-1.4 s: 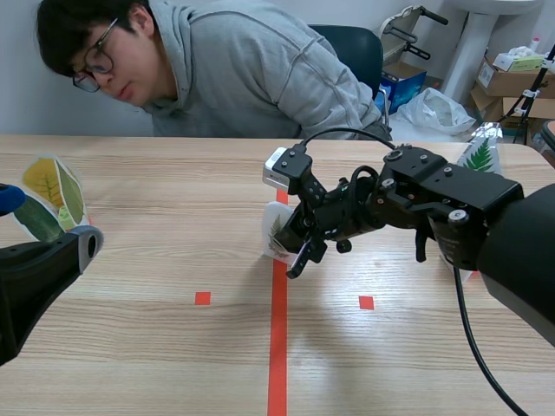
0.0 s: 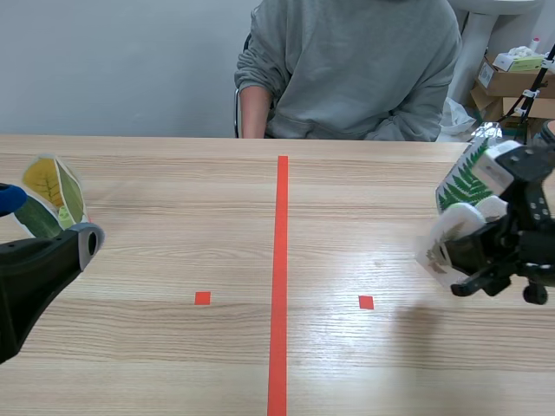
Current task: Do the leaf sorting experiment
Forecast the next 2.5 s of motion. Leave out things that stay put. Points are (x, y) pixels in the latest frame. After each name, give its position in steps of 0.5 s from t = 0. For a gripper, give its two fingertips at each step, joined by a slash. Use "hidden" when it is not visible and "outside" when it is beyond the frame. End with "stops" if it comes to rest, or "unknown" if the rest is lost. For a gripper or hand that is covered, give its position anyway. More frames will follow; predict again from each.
white card with an olive fern leaf: (451, 245) (502, 268) (502, 286) (491, 296) (487, 296) (487, 296)
robot's left gripper: (36, 203)/(101, 234) (36, 203)/(101, 234) (36, 203)/(101, 234) (36, 204)/(101, 235) (36, 204)/(101, 235) (28, 213)/(94, 252)
robot's right gripper: (441, 244)/(445, 242) (498, 264)/(502, 262) (484, 285)/(488, 283) (472, 292)/(501, 284) (449, 306)/(501, 285) (463, 315)/(522, 266)

